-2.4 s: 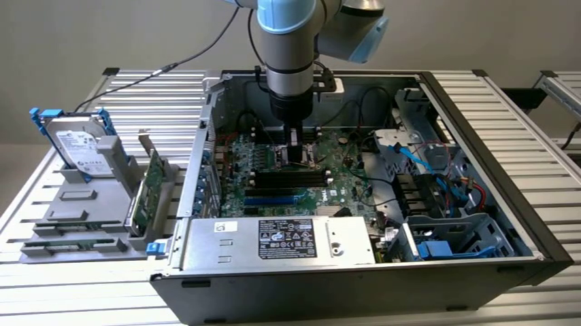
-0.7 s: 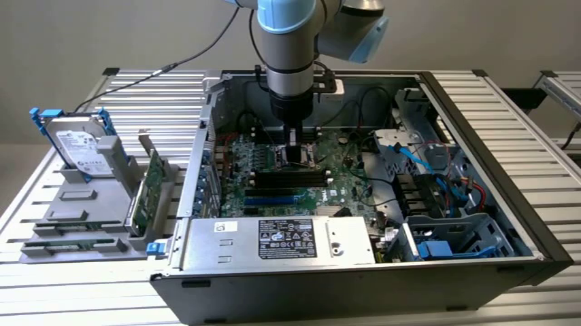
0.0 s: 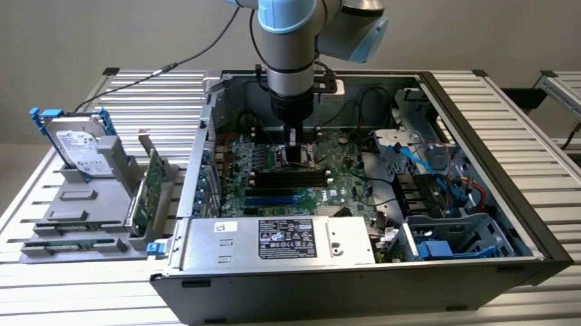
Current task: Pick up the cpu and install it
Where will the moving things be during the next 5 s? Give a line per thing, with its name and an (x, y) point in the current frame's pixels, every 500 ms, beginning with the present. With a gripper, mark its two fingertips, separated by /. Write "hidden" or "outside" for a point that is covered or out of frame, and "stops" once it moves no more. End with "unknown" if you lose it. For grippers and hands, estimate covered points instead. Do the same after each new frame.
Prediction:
gripper: (295, 165)/(295, 146) (295, 164)/(296, 146) (295, 164)/(296, 145) (295, 164)/(296, 145) (295, 164)/(296, 145) (295, 162)/(296, 144) (295, 160)/(296, 142) (295, 158)/(296, 139) (295, 154)/(296, 136) (296, 147)/(296, 135) (296, 139)/(296, 134)

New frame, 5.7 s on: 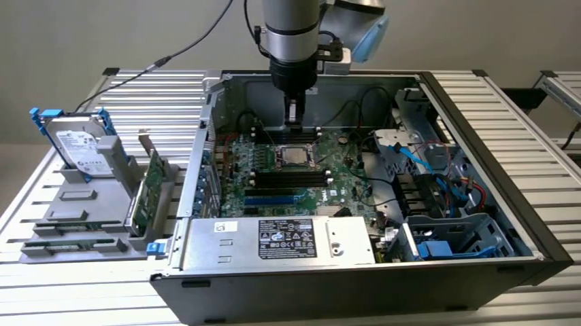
gripper: (297, 131)/(297, 131) (297, 129)/(297, 129) (297, 128)/(297, 128) (297, 127)/(297, 126) (297, 125)/(297, 125) (298, 123)/(298, 123) (301, 121)/(301, 120) (308, 119)/(308, 119) (320, 119)/(320, 119) (332, 119)/(332, 119) (339, 120)/(339, 120)

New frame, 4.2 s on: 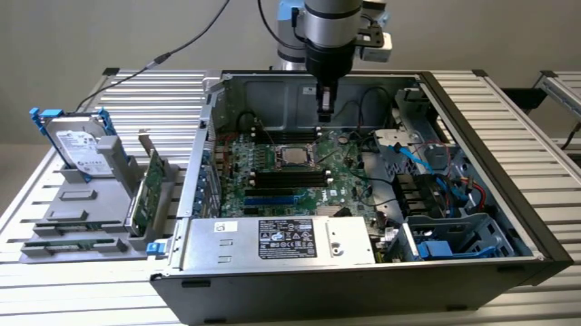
gripper: (324, 119)/(324, 119) (335, 119)/(335, 119) (341, 121)/(341, 121) (344, 124)/(344, 124) (347, 127)/(347, 127) (350, 130)/(350, 130) (350, 133)/(350, 132) stops

